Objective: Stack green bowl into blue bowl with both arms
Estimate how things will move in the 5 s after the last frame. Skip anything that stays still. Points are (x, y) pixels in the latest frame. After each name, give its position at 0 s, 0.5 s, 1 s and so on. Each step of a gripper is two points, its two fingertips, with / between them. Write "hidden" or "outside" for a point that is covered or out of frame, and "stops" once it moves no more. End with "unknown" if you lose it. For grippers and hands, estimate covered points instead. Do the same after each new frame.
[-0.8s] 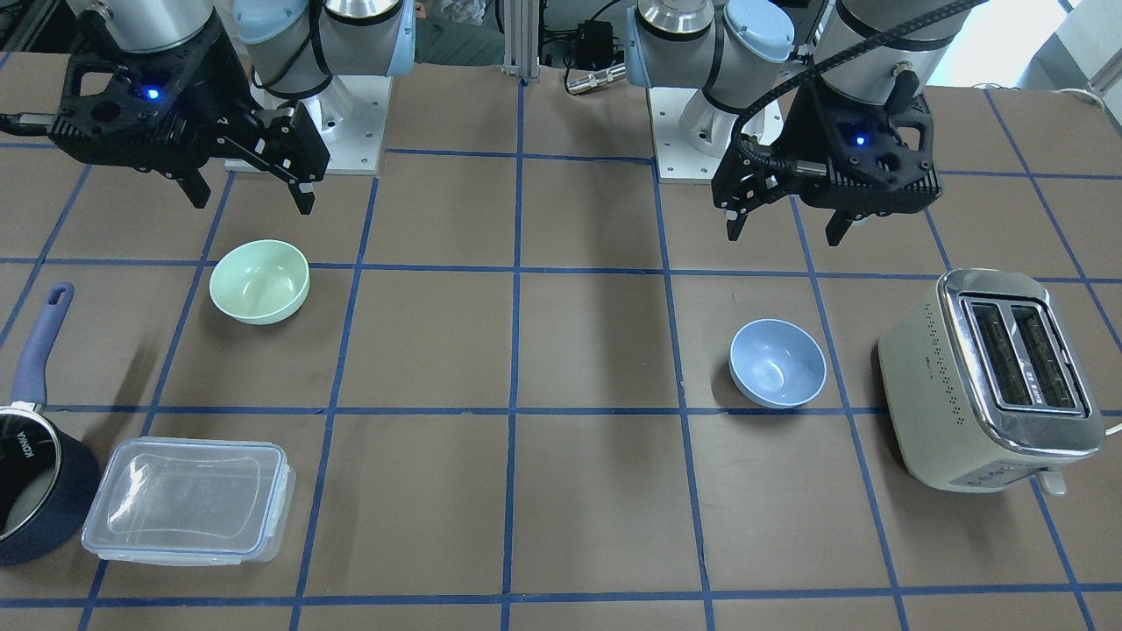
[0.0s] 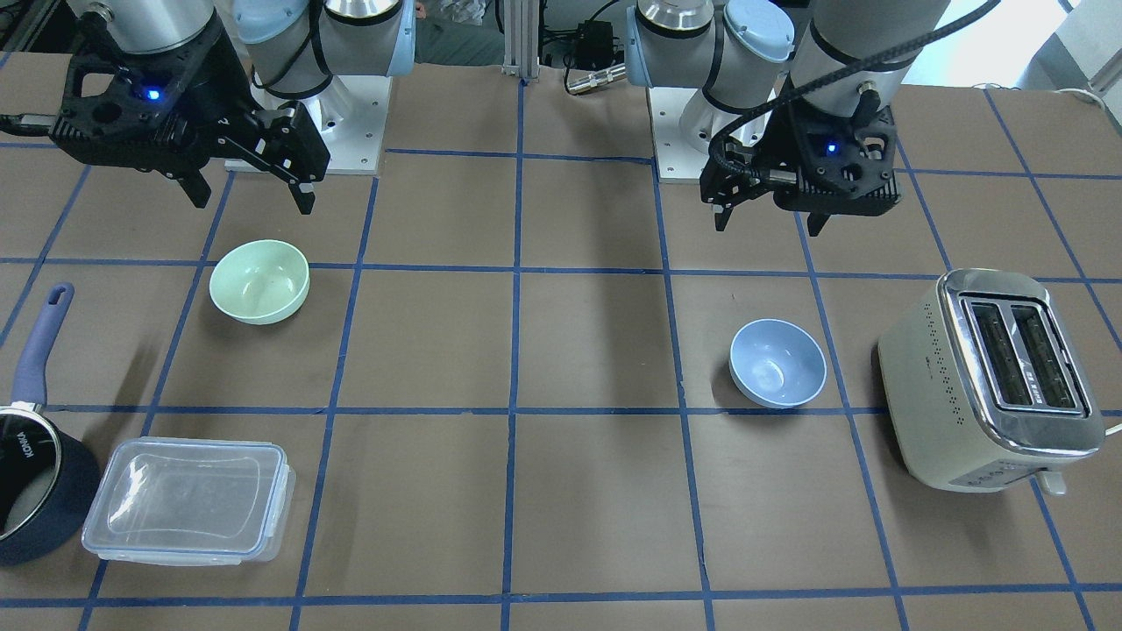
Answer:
green bowl: (260, 282) (260, 282) (260, 282) (260, 282) (260, 282) (260, 282) (260, 282) (261, 281) (262, 281) (269, 291) (283, 317)
blue bowl: (777, 363) (777, 363) (779, 364) (785, 366) (725, 370) (632, 376) (573, 380) (557, 383) (541, 386) (531, 387) (531, 387)
robot's left gripper: (808, 231)/(723, 227) (777, 312)/(707, 310) (769, 350)/(707, 347) (766, 360)/(725, 360) (737, 366)/(733, 366) (622, 388)/(618, 388) (501, 388)/(497, 388) (490, 385)/(471, 388) (576, 376)/(504, 381) (751, 327)/(668, 325) (809, 244)/(722, 237)
robot's right gripper: (306, 208)/(211, 202) (306, 208)/(211, 202) (305, 211)/(210, 205) (296, 215)/(202, 208) (246, 214)/(152, 209) (198, 247)/(114, 249) (208, 277)/(137, 277) (240, 273)/(181, 271) (235, 276)/(210, 275) (219, 283)/(217, 283) (222, 313)/(220, 313)

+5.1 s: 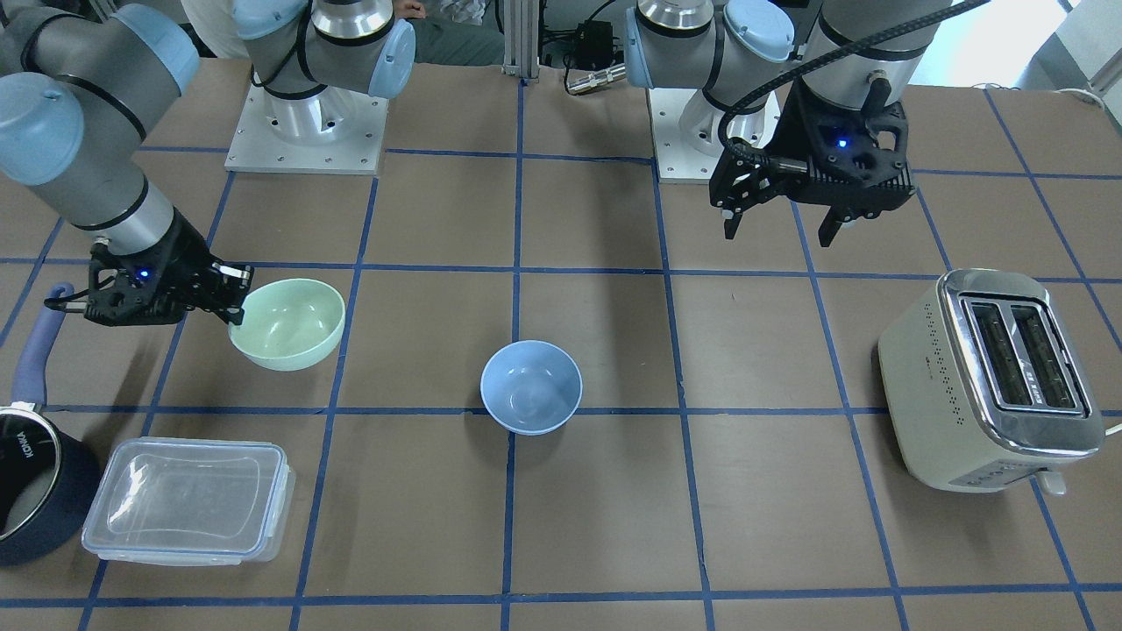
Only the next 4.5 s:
green bowl: (287, 324) (418, 351) (510, 368) (534, 370) (535, 374) stops
robot's left gripper: (822, 242)/(734, 236) (870, 248)/(778, 245) (865, 249)/(774, 246) stops
robot's right gripper: (241, 319)/(238, 319) (365, 345)/(362, 345) (468, 361)/(465, 361) (486, 361)/(483, 361) (494, 359)/(460, 358) (451, 307)/(368, 302) (397, 229)/(306, 226) (357, 205)/(271, 203) (306, 197)/(216, 193) (297, 211)/(205, 206)

